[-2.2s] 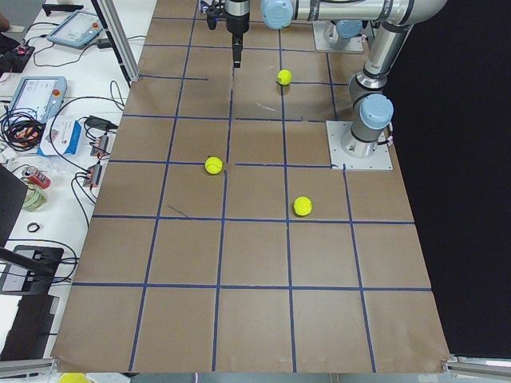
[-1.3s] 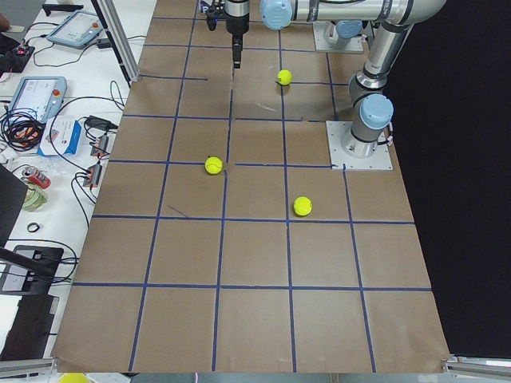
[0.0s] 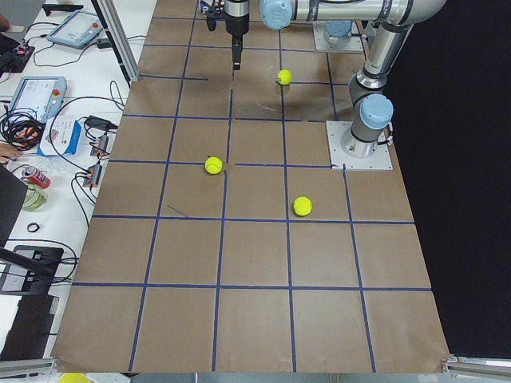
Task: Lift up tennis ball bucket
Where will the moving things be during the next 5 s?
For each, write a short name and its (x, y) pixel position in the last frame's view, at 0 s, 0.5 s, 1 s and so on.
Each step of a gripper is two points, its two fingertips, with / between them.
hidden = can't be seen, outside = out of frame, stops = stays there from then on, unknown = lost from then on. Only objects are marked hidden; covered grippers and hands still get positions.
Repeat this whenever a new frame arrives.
clear tennis ball can with white label: hidden hidden hidden hidden hidden hidden (210, 43) (215, 56) (221, 73) (225, 83) (224, 83)
robot's right gripper: outside (208, 5)/outside (210, 12)/(211, 2) (210, 12)/(210, 4) (207, 4)/outside (203, 10)/(200, 6) (205, 41)/(199, 37) (219, 72)/(211, 69) (228, 84)/(221, 82) (231, 84)/(219, 82) (228, 76)/(210, 71)

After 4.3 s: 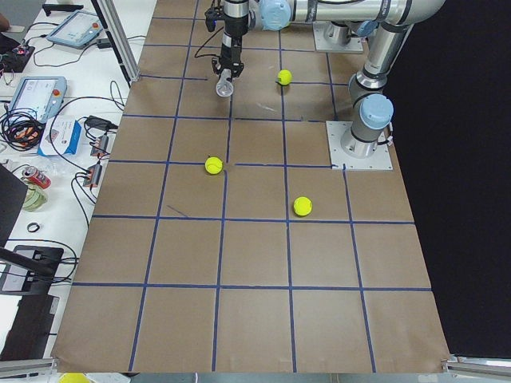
robot's left gripper: (236, 70)/(237, 55) (237, 71)/(237, 55) (237, 70)/(237, 55) (237, 71)/(237, 55) (238, 72)/(238, 57) (239, 76)/(240, 58) (226, 81)/(226, 60) (217, 95)/(215, 75) (222, 95)/(218, 75) (226, 94)/(221, 75) (222, 83)/(220, 73)
robot's right gripper: (229, 84)/(221, 83) (232, 81)/(215, 77) (217, 64)/(199, 56) (204, 13)/(190, 1) outside outside outside stops

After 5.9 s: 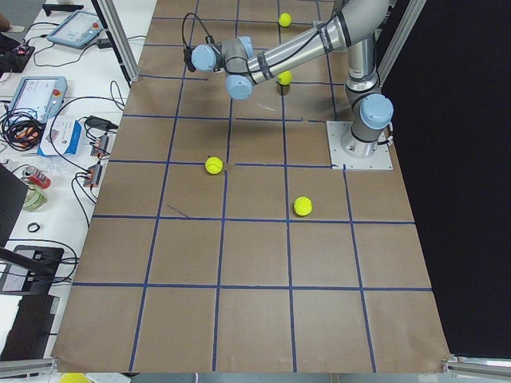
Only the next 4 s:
clear tennis ball can with white label: hidden (205, 65) (204, 67) (203, 70) (201, 74) stops
robot's left gripper: (216, 53)/(215, 51) (212, 46)/(212, 44) (205, 52)/(205, 51) (206, 57)/(206, 56) (205, 59)/(206, 59) (203, 62)/(207, 59) (203, 50)/(214, 42) (220, 51)/(227, 41) (235, 68)/(236, 55)

